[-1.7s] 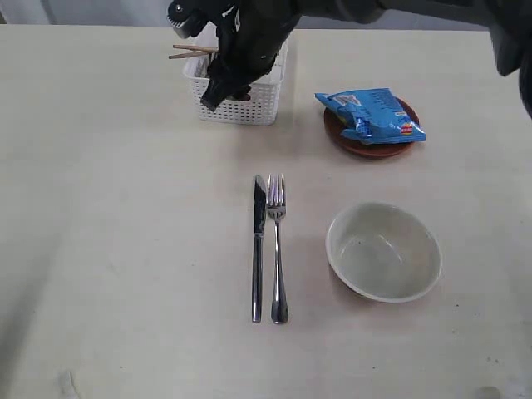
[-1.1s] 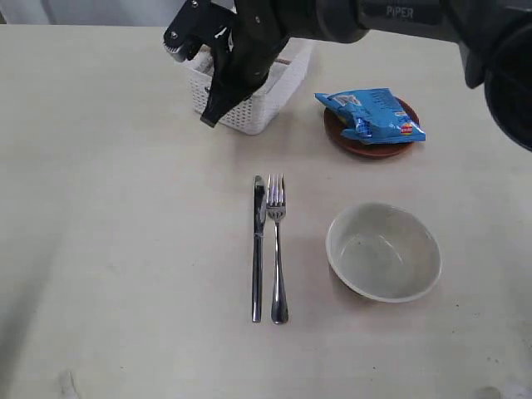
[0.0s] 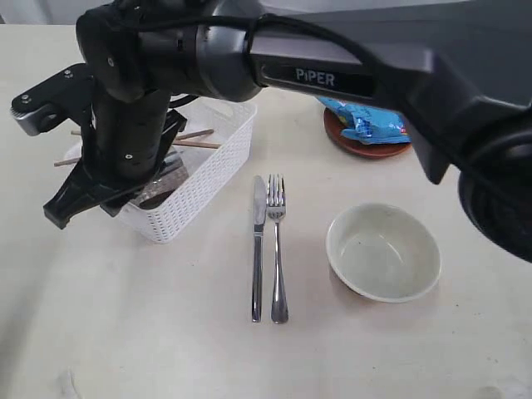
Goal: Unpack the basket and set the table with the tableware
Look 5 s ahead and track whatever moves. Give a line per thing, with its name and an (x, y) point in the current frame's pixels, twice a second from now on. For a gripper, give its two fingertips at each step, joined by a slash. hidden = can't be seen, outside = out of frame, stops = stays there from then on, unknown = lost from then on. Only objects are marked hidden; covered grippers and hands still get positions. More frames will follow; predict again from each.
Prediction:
white plastic basket: (160, 160) (160, 160) (160, 160) (160, 160) (160, 160) (161, 161) (164, 156) (168, 149) stops
steel cup: (151, 176) (151, 176) (151, 176) (151, 176) (151, 176) (149, 175) (148, 159) (151, 138) (169, 111) (248, 72) (349, 57)
light wooden chopstick: (147, 139) (147, 139) (147, 139) (147, 139) (146, 139) (147, 139) (154, 127) (157, 118) (154, 134) stops
dark wooden chopstick: (134, 148) (134, 148) (134, 148) (134, 148) (134, 148) (135, 148) (139, 131) (145, 117) (147, 134) stops
robot's right gripper: (107, 210)/(128, 193) (129, 136)/(168, 127) (146, 148)/(181, 147) (148, 151)/(181, 150) (146, 162)/(180, 160) (143, 165)/(185, 161) (154, 186)/(166, 184) (144, 163)/(147, 162) (154, 124)/(157, 124) (262, 41)/(265, 39) (332, 72)/(335, 72)

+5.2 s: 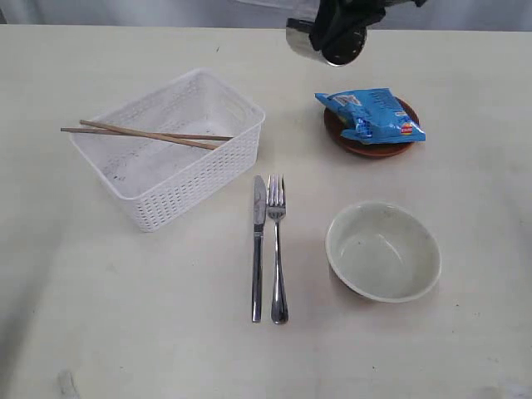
steel cup: (326, 41) hidden hidden hidden (310, 66) (306, 85) (298, 103) (296, 111) stops
robot's right gripper: (316, 43)/(318, 44) outside outside (361, 28)/(363, 27) (346, 77)/(346, 74) (347, 104)/(346, 102) (324, 99)/(322, 97) (326, 111)/(324, 110) (328, 107)/(326, 106) (331, 112)/(329, 110) (333, 124)/(322, 114)

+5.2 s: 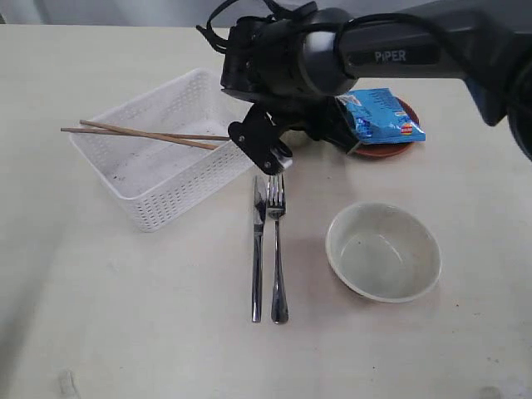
white plastic basket: (168, 149) (168, 149) (168, 149) (168, 149) (168, 149) (168, 149) (158, 145) stops
light wooden chopstick: (154, 136) (154, 136) (154, 136) (154, 136) (154, 136) (154, 136) (147, 123) (164, 96) (251, 51) (515, 181) (500, 228)
dark wooden chopstick: (147, 134) (147, 134) (147, 134) (147, 134) (147, 134) (147, 134) (146, 120) (162, 94) (250, 49) (515, 180) (492, 222)
robot's right gripper: (334, 126)/(313, 106) (334, 104)/(314, 79) (281, 83)/(294, 54) (159, 107)/(183, 95) (176, 163)/(191, 142) (159, 153)/(180, 128) (157, 139)/(161, 135) (146, 110)/(149, 106) (232, 22)/(237, 19) (504, 184)/(511, 184) (490, 208)/(510, 210)

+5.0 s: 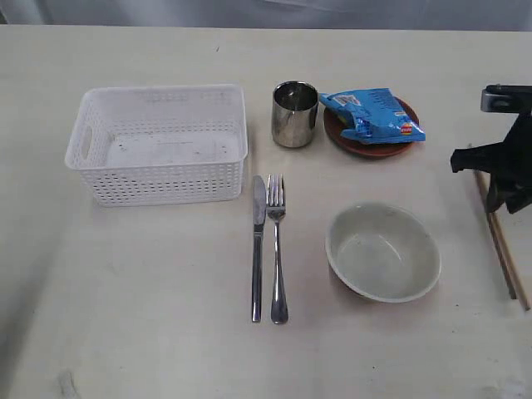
white plastic basket: (158, 145) (158, 145) (158, 145) (158, 145) (158, 145) (158, 145) (158, 145) (158, 145) (160, 138) (170, 103) (171, 62)
light wooden chopstick: (500, 228) (511, 217) (523, 206) hidden hidden hidden (530, 202) stops
dark wooden chopstick: (492, 222) (464, 220) (435, 218) (424, 217) stops
reddish-brown wooden spoon: hidden hidden hidden hidden hidden hidden hidden hidden hidden (194, 131) (198, 98)
robot's right gripper: (490, 208)/(510, 210) (475, 156)/(521, 162) (442, 113)/(485, 121) (224, 89)/(262, 75) (152, 133)/(182, 115) (155, 147)/(181, 130) (155, 61)/(191, 52) (226, 121)/(262, 114) (227, 129)/(236, 127) (226, 86)/(228, 85) outside

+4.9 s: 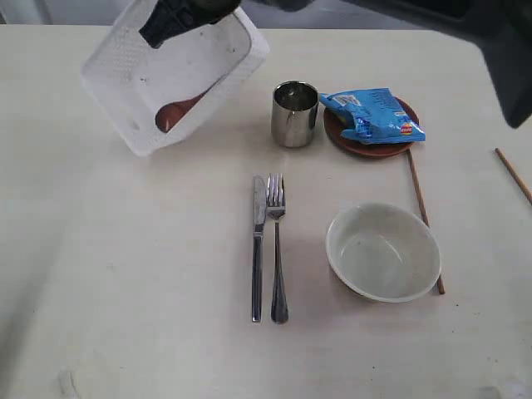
white plastic basket: (174, 67) (162, 46) (151, 46) (157, 63) (154, 69) (167, 47) (122, 52) (125, 85) (133, 100) stops
reddish-brown wooden spoon: (198, 98) hidden (183, 70) (197, 128) (175, 199) (168, 219) stops
robot's right gripper: (219, 1)/outside outside outside (128, 35)/(127, 32) (126, 40)/(125, 37) outside (196, 38)/(198, 38) (178, 61)/(217, 68) (190, 61)/(230, 58) (114, 212)/(154, 200) (154, 230)/(187, 220)

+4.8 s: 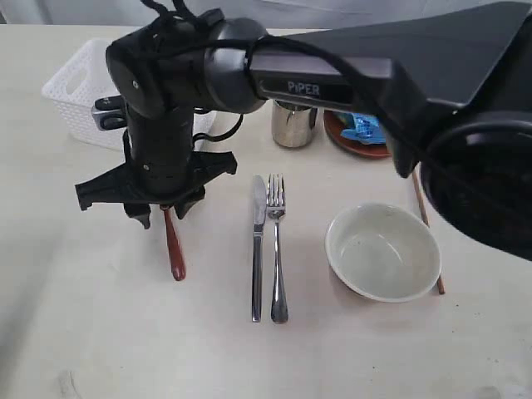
reddish-brown wooden spoon: (167, 220) (173, 219) (153, 220) (222, 170) (369, 190) (456, 244) (444, 263) (435, 266) (424, 269) stops
robot's right gripper: (143, 222)/(178, 213) (170, 229)/(178, 226) (146, 232)/(155, 227) (206, 172)/(215, 165) (423, 195)/(431, 188) (461, 261)/(466, 253) (446, 278)/(450, 270) (443, 277)/(448, 267) (423, 215)/(453, 188) (413, 176)/(437, 176) (402, 198)/(432, 196)

